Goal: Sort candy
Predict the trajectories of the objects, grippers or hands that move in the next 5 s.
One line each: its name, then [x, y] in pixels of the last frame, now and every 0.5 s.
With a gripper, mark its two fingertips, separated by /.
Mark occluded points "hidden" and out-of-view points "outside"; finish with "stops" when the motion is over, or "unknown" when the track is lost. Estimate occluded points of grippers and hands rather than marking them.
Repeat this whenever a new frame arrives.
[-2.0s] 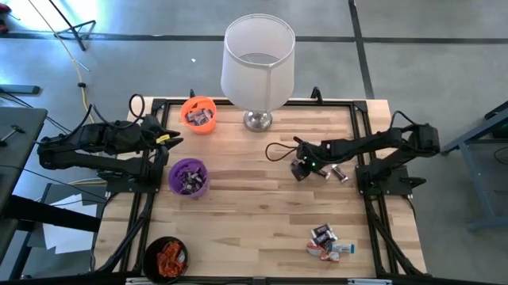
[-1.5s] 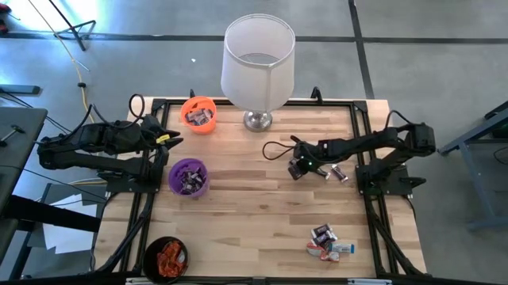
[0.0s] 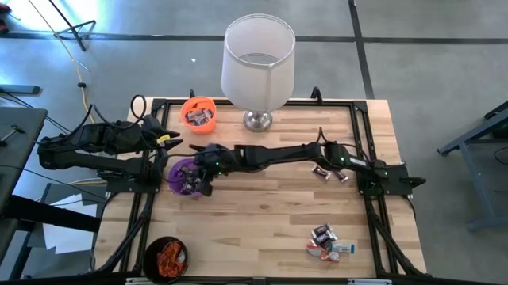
dark and silver wrapped candy: [321, 172] [321, 172] [321, 172] hidden hidden hidden hidden [257, 165] [210, 172] [191, 175] [191, 177]
robot's left gripper: [181, 135]/[183, 140] [181, 137]/[183, 142] [183, 143]/[185, 147] [185, 143]/[187, 148] [191, 139]/[193, 143] [199, 138]/[201, 142] stops
robot's right gripper: [191, 174]/[192, 172] [212, 180]/[214, 173] [267, 183]/[270, 175] [303, 184]/[307, 177] [321, 177]/[326, 173] [316, 174]/[321, 170] [311, 175]/[312, 174] [260, 167]/[260, 167] [210, 174]/[210, 174] [195, 169]/[195, 167] [198, 171]/[199, 163]

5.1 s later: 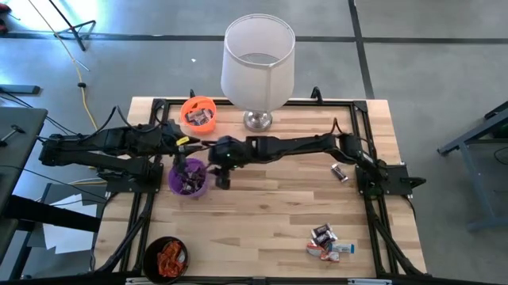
brown and silver wrapped candy: [340, 173] [340, 173] [340, 173] hidden hidden [340, 173] hidden [284, 159] [254, 162] [205, 166] [190, 175]
robot's right gripper: [208, 172]/[209, 165] [266, 182]/[268, 175] [302, 181]/[305, 174] [328, 179]/[333, 174] [337, 178]/[343, 174] [332, 177]/[338, 174] [327, 174]/[328, 173] [308, 165]/[308, 165] [261, 163]/[261, 163] [207, 167]/[207, 167] [188, 172]/[188, 172]

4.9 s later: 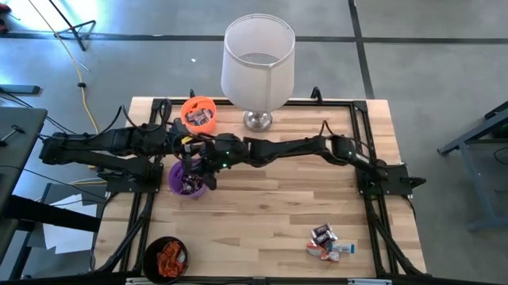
brown and silver wrapped candy: [190, 173] [189, 181] stops
robot's left gripper: [207, 140]/[209, 145] [207, 141]/[208, 146] [207, 148]/[209, 153] [213, 162]/[214, 167] [223, 164]/[224, 169] [228, 160]/[229, 165] stops
robot's right gripper: [189, 172]/[189, 172] [192, 176]/[192, 170] [250, 188]/[251, 181] [284, 212]/[286, 204] [307, 213]/[310, 207] [328, 229]/[330, 223] [328, 225]/[326, 218] [321, 232]/[319, 225] [320, 232]/[320, 225] [316, 229]/[316, 228] [272, 192]/[272, 192]

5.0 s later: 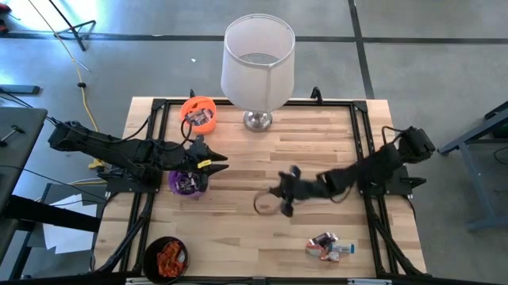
dark brown mini chocolate bar: hidden hidden hidden [198, 170] [193, 177] [189, 184] stops
robot's left gripper: [228, 160]/[229, 166] [225, 162]/[226, 168] [215, 141]/[217, 147] [205, 134]/[209, 139] [203, 134]/[206, 139] [203, 135]/[207, 140] [204, 136]/[207, 142] [206, 143]/[209, 148] [207, 145]/[209, 151] stops
robot's right gripper: [272, 192]/[272, 192] [243, 178]/[243, 178] [214, 169]/[214, 168] [199, 169]/[199, 168] [190, 175]/[190, 171] [194, 180]/[196, 171] [214, 179]/[216, 170] [265, 182]/[268, 172] [299, 212]/[303, 203] [318, 248]/[322, 238] [332, 240]/[330, 230]

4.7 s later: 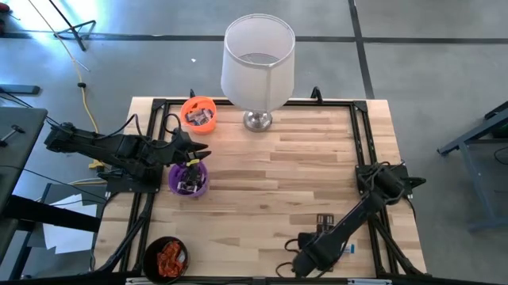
robot's left gripper: [208, 147]/[211, 152] [208, 147]/[211, 152] [208, 147]/[211, 152] [209, 148]/[211, 153] [211, 150]/[213, 155] [214, 153]/[217, 158] [215, 154]/[217, 159] [213, 156]/[215, 161] [207, 155]/[209, 161] [201, 148]/[203, 153] [200, 146]/[203, 151]
robot's right gripper: [327, 245]/[328, 234] [330, 239]/[329, 230] [329, 236]/[328, 228] [322, 236]/[321, 228] [314, 245]/[312, 236] [313, 246]/[311, 238] [311, 241]/[311, 240] [288, 211]/[287, 211] [256, 181]/[256, 181] [204, 174]/[204, 174] [195, 176]/[195, 176]

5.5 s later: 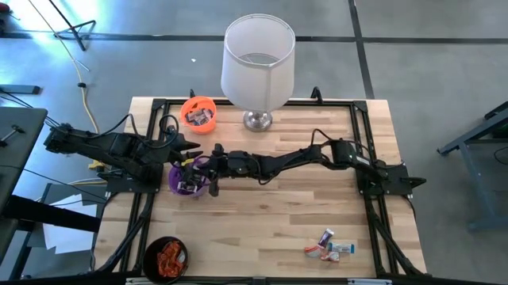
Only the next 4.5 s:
robot's left gripper: [200, 146]/[203, 151] [200, 146]/[203, 151] [200, 147]/[203, 152] [201, 147]/[203, 152] [203, 145]/[205, 150] [212, 143]/[215, 148] stops
robot's right gripper: [193, 171]/[193, 170] [195, 178]/[196, 170] [224, 188]/[225, 181] [272, 198]/[274, 191] [295, 210]/[299, 203] [314, 216]/[319, 210] [318, 238]/[326, 237] [324, 241]/[332, 240] [320, 240]/[328, 239] [321, 235]/[321, 235]

